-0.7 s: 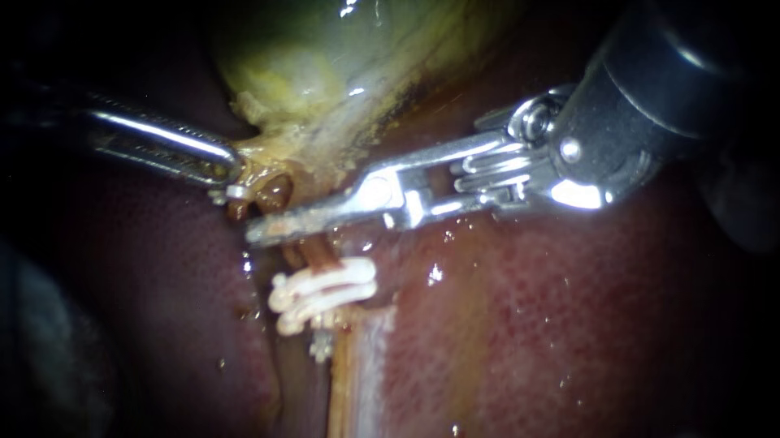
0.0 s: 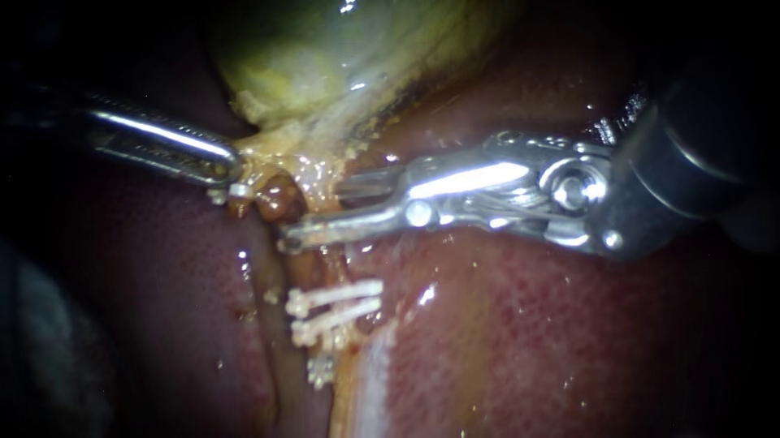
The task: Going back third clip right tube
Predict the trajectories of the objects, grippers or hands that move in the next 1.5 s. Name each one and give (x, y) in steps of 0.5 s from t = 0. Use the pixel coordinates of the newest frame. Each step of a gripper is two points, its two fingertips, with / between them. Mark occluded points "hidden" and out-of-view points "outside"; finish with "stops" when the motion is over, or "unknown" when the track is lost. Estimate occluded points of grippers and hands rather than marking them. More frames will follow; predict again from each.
white surgical clip: (319, 229) (327, 240) (327, 240) (342, 246)
left gripper: (238, 162)/(228, 184) (239, 163)/(229, 184) (239, 163)/(229, 184) (262, 170)/(252, 191)
right gripper: (324, 191)/(282, 241) (346, 196)/(334, 262) (421, 212)/(421, 292) (474, 207)/(480, 292)

